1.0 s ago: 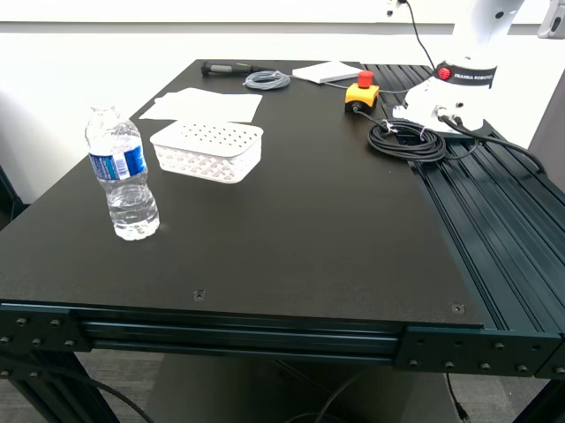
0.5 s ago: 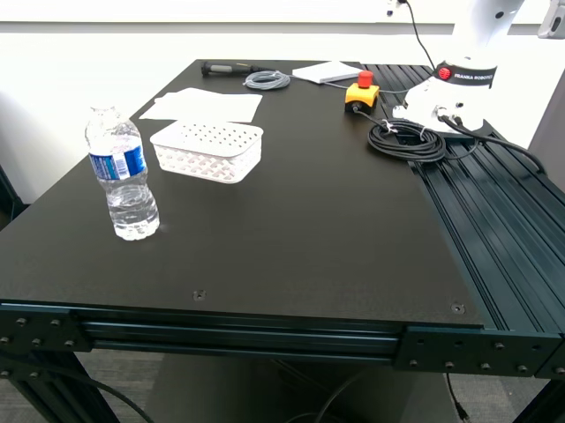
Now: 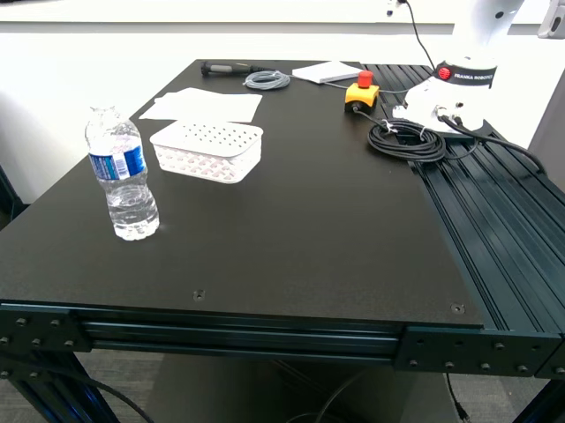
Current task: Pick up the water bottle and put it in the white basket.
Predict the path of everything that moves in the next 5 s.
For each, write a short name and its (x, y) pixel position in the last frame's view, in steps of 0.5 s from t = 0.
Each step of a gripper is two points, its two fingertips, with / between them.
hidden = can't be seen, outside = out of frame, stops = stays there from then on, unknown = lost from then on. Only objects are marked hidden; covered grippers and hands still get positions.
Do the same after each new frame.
clear water bottle with blue label: (121, 172) (121, 172) (121, 172) (121, 172) (120, 172) (118, 171) (115, 167) (119, 169) (135, 133) (157, 71) (181, 47)
black robot gripper: outside (70, 23)/(77, 19) (103, 58)/(111, 58) (101, 67)/(110, 67) (90, 90)/(110, 97) (83, 97)/(105, 106) (79, 94)/(108, 107) (84, 93)/(115, 105) outside outside outside

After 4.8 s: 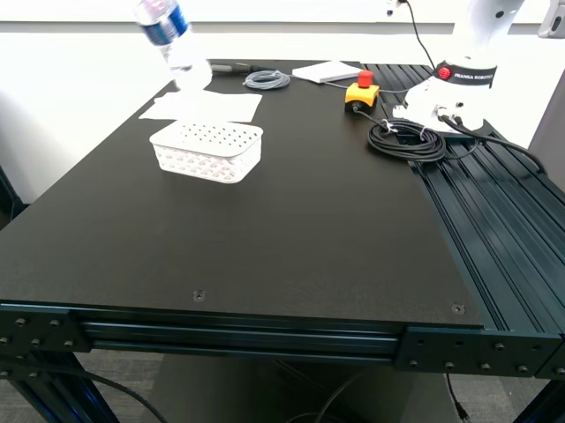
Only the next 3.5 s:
clear water bottle with blue label: (170, 34) (198, 67) (194, 81) (205, 108) stops
black robot gripper: outside (173, 21)/(196, 34) (177, 41)/(194, 48) outside outside outside outside outside

